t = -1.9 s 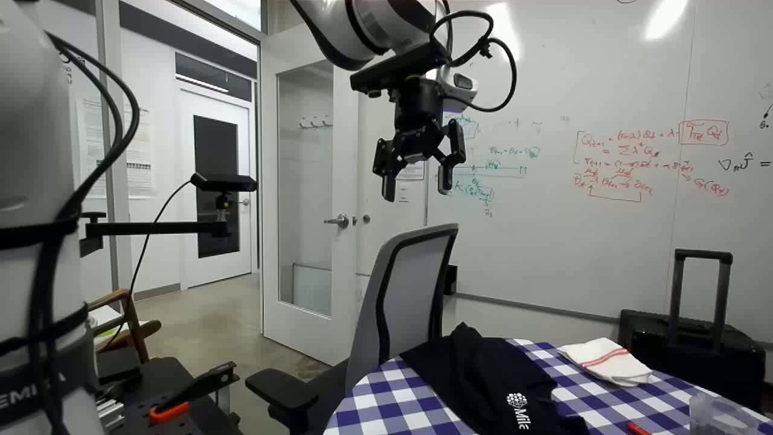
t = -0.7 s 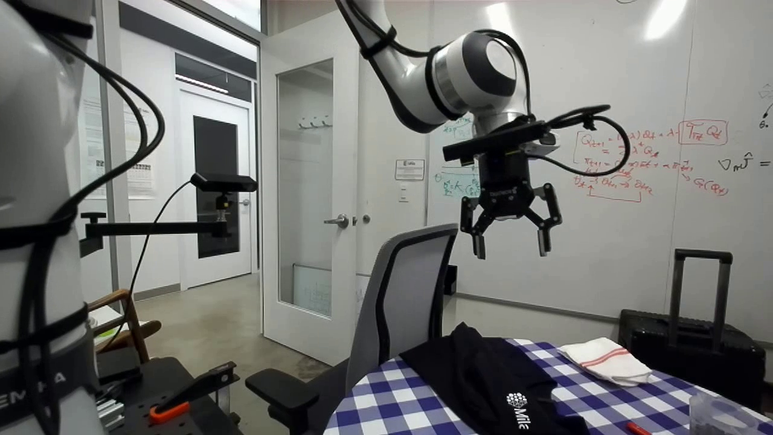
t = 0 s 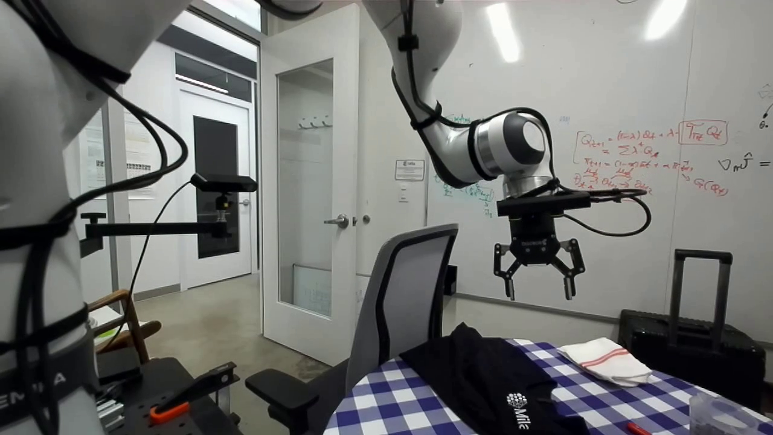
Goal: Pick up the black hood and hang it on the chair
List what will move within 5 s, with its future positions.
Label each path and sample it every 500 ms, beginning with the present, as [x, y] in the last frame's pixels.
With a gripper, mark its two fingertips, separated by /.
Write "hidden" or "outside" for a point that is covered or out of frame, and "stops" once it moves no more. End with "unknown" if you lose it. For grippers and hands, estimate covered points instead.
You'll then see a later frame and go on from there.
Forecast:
gripper: [568, 299]/[516, 300] [590, 332]/[539, 334] [602, 375]/[552, 375] [605, 399]/[554, 398] [604, 407]/[555, 406] [593, 408]/[549, 405] [589, 418]/[546, 413] [586, 416]/[545, 412] [593, 424]/[551, 420] [597, 426]/[555, 423] [593, 420]/[550, 417]

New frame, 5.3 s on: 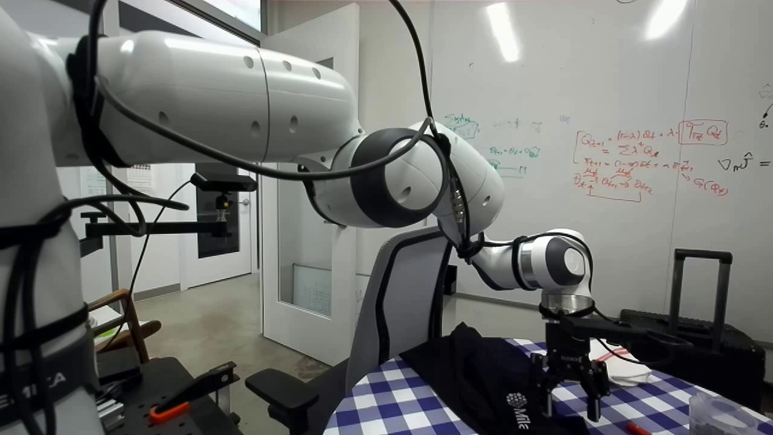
black hoodie: [498, 388] [498, 388] [498, 388] [498, 388] [499, 389] [514, 388] [557, 377] [577, 337] [562, 287] [506, 242] [451, 227]
gripper: [593, 420]/[550, 417] [597, 416]/[552, 414] [603, 428]/[554, 425] [587, 434]/[557, 433] [571, 432]/[568, 432] [588, 416]/[585, 416] [607, 356]/[604, 356] [611, 283]/[608, 283] [584, 187]/[581, 188] [505, 124]/[503, 125] [412, 108]/[410, 109]

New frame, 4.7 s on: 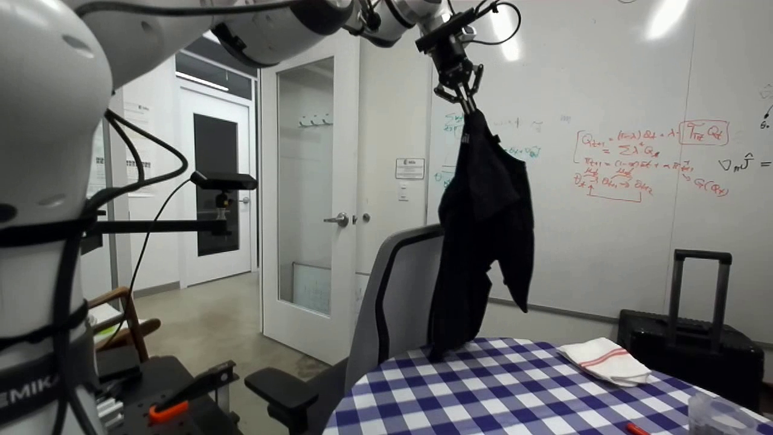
black hoodie: [481, 227] [436, 227] [424, 280] [432, 283] stops
gripper: [475, 114]/[473, 115] [384, 118]/[382, 118] [349, 188]/[336, 191] [366, 201]/[340, 208] [425, 171]/[395, 180] [485, 172]/[449, 179] [525, 185]/[486, 192] [525, 184]/[486, 192] [550, 178]/[514, 192] [554, 204]/[522, 208] [556, 206]/[527, 212]

